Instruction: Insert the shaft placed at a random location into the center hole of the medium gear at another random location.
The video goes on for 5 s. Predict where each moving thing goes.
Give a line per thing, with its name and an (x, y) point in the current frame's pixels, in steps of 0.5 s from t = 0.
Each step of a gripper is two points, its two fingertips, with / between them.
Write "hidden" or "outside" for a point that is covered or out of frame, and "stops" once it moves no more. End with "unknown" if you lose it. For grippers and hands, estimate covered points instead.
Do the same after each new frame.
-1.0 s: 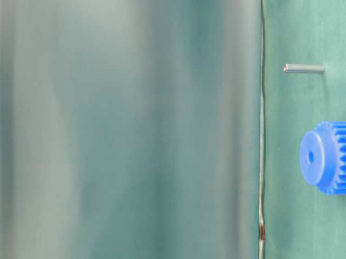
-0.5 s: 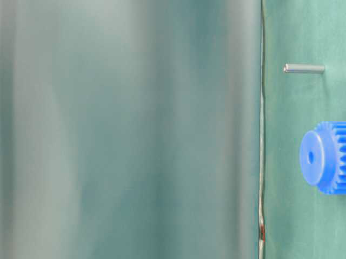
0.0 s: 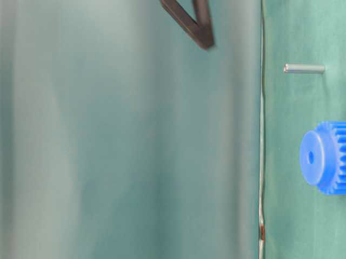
silver metal shaft: (304, 69) (304, 69) (304, 69) (302, 70) (278, 73) (251, 83) (256, 115) (262, 147) (275, 159) (288, 161) (265, 161)
black robot gripper: (210, 48)/(206, 42) (285, 79)/(273, 70) (298, 78)/(287, 70) (289, 76)/(286, 74) (265, 80)/(262, 77) (238, 89)/(236, 86) (242, 122)/(240, 119) (246, 154)/(244, 151) (258, 166)/(256, 163) (272, 170)/(270, 167) (249, 170)/(247, 166)

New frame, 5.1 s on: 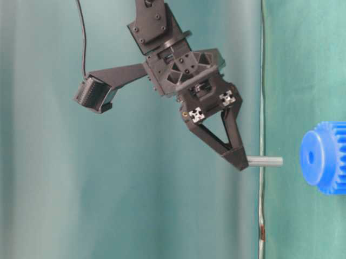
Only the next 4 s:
silver metal shaft: (260, 161) (295, 158) (312, 157) (326, 157) stops
black robot gripper: (244, 169)/(242, 166) (280, 167)/(278, 163) (295, 166)/(292, 162) (307, 166)/(304, 162) (308, 166)/(304, 161) (308, 169)/(297, 159) (287, 170)/(272, 155) (235, 150)/(225, 134) (183, 130)/(179, 114)

